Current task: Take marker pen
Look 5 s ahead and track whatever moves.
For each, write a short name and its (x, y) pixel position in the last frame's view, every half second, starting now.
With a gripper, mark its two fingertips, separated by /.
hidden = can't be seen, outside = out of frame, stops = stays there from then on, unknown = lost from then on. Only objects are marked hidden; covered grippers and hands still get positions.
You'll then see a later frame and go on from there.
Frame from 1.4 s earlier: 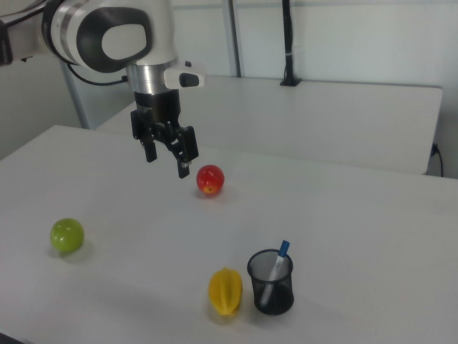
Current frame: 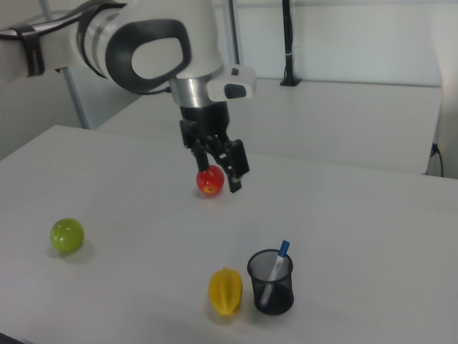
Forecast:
white marker pen with blue cap: (275, 273) (275, 273) (275, 273) (274, 272) (273, 270) (273, 271) (274, 271) (275, 270) (273, 250) (270, 225) (223, 205)
gripper: (235, 188)/(207, 170) (295, 217)/(266, 196) (298, 249)/(274, 229) (303, 258)/(285, 244) (301, 257)/(286, 244) (297, 255)/(283, 241) (295, 258)/(281, 243) (292, 251)/(286, 245) (294, 244)/(290, 240) (300, 213)/(295, 209) (247, 171)/(242, 167)

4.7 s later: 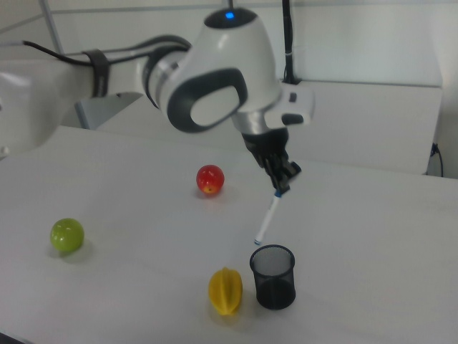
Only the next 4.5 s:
white marker pen with blue cap: (269, 214) (188, 198) (143, 206) (121, 218) (135, 230) (144, 237) (144, 238) (145, 239) (148, 240) (150, 241)
gripper: (288, 193)/(283, 189) (208, 170)/(204, 166) (141, 176)/(137, 174) (140, 200)/(136, 198) (158, 214)/(154, 213) (164, 216)/(158, 213) (178, 214)/(162, 207) (191, 178)/(170, 168) (180, 166)/(155, 155) (162, 167)/(136, 157)

